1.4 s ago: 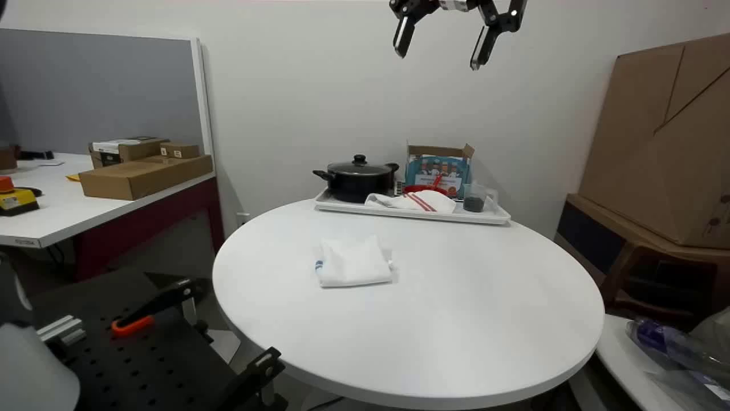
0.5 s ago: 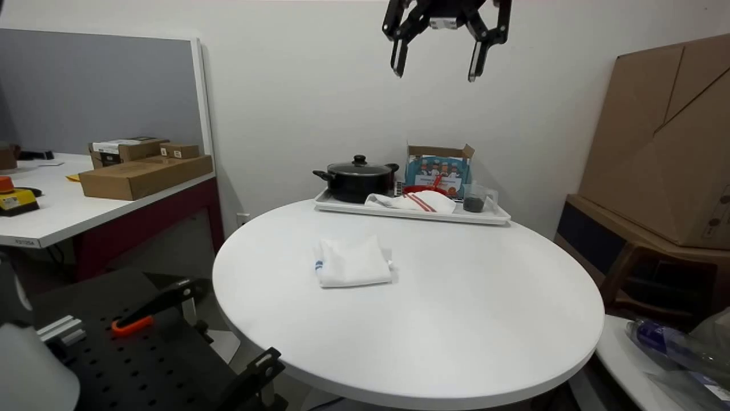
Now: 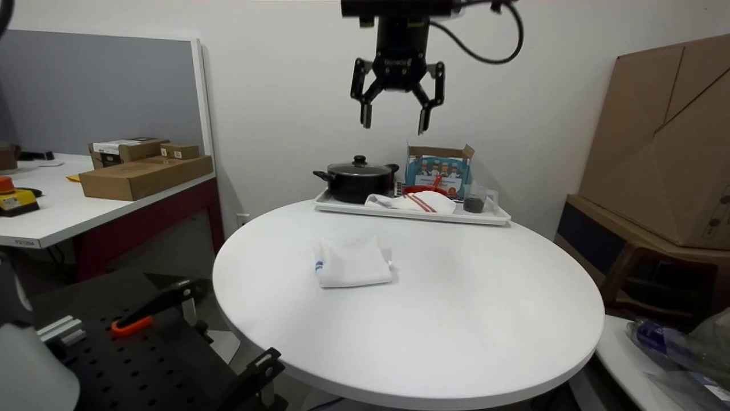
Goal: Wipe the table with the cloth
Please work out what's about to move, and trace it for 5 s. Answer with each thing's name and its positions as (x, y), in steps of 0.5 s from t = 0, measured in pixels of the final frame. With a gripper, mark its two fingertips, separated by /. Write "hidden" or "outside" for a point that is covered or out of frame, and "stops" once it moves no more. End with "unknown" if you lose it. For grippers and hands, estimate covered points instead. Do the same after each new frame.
gripper: (421, 134)/(371, 129) (383, 192)/(342, 188) (364, 232)/(325, 230) (368, 255)/(331, 249) (372, 262)/(337, 255) (355, 262)/(339, 260) (345, 262)/(336, 261) (347, 260)/(319, 252) (353, 276)/(326, 270) (343, 281)/(331, 279) (364, 258)/(332, 254)

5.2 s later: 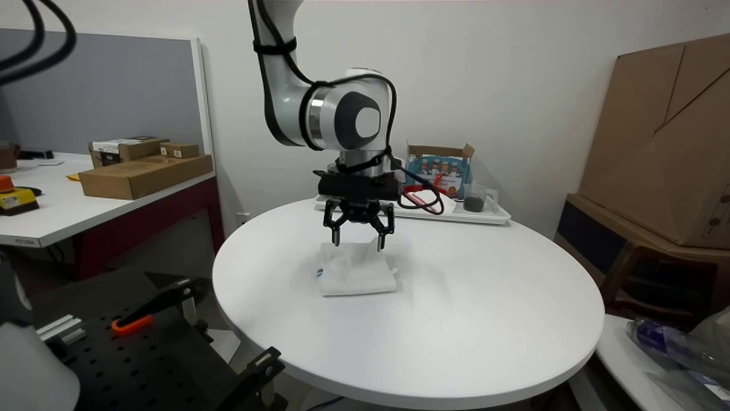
white cloth with blue stripes: (357, 271) (357, 271) (357, 271) (357, 271) (356, 272) (332, 270) (308, 268) (295, 265) (289, 259) (311, 249) (338, 250)
gripper: (378, 249)/(339, 245) (378, 266)/(338, 264) (368, 267)/(347, 266) (374, 268)/(338, 265) (363, 272)/(336, 269) (350, 269)/(344, 269) (305, 266)/(301, 266) (282, 264)/(278, 264) (287, 262)/(283, 261) (307, 251)/(303, 251) (341, 249)/(338, 248)

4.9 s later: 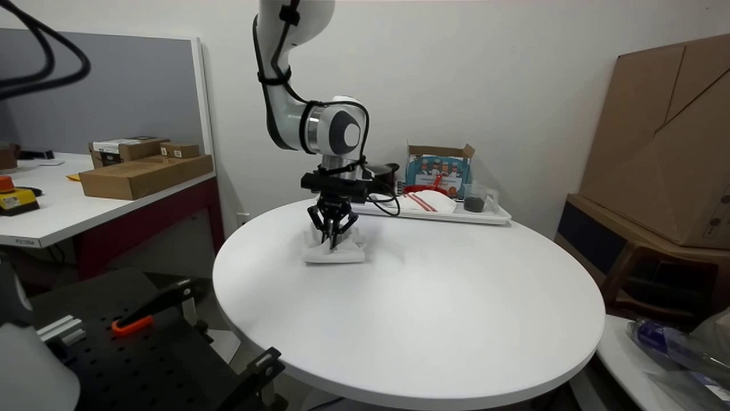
white cloth with blue stripes: (334, 245) (347, 262) (360, 279) (366, 295) (282, 288) (245, 262) (274, 242) (335, 250) (385, 263) (433, 282) (442, 270)
gripper: (330, 248)/(326, 247) (379, 260)/(375, 259) (413, 283)/(408, 282) (363, 294)/(358, 293) (279, 290)/(274, 290) (226, 263)/(221, 263) (279, 226)/(275, 226) (335, 248)/(331, 248) (379, 262)/(375, 262) (428, 281)/(423, 280) (441, 270)/(437, 269)

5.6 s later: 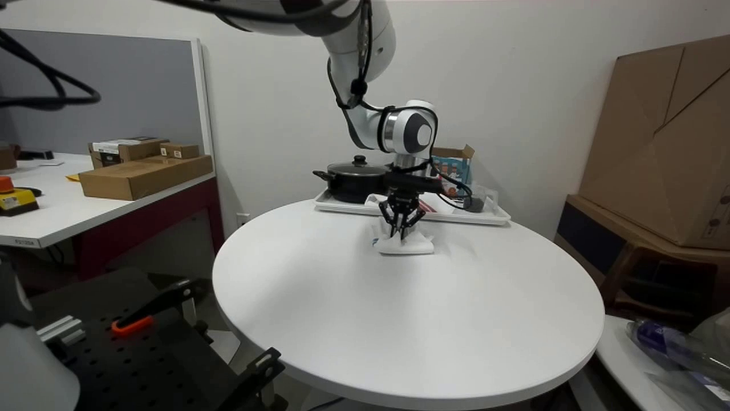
white cloth with blue stripes: (403, 239) (379, 229) (360, 227) (325, 225) (318, 230) (367, 246) (444, 278) (488, 299) (431, 288) (347, 281) (353, 289)
gripper: (400, 240)/(396, 240) (374, 230)/(371, 229) (366, 230)/(364, 230) (318, 226)/(316, 226) (318, 230)/(316, 231) (363, 246)/(361, 247) (445, 279)/(443, 280) (504, 305)/(501, 306) (426, 282)/(422, 282) (347, 278)/(344, 278) (351, 284)/(348, 285)

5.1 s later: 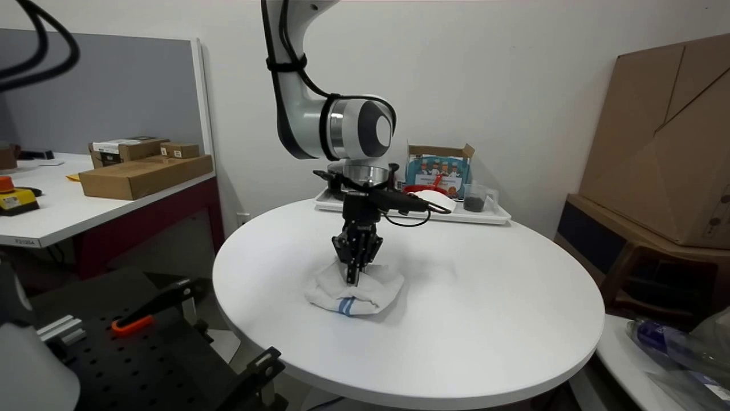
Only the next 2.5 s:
white cloth with blue stripes: (355, 290) (419, 287) (460, 301) (470, 314) stops
gripper: (358, 285)/(354, 286) (423, 279)/(420, 280) (479, 282)/(468, 284) (484, 264)/(450, 259) (502, 222)/(457, 214) (515, 185)/(469, 186)

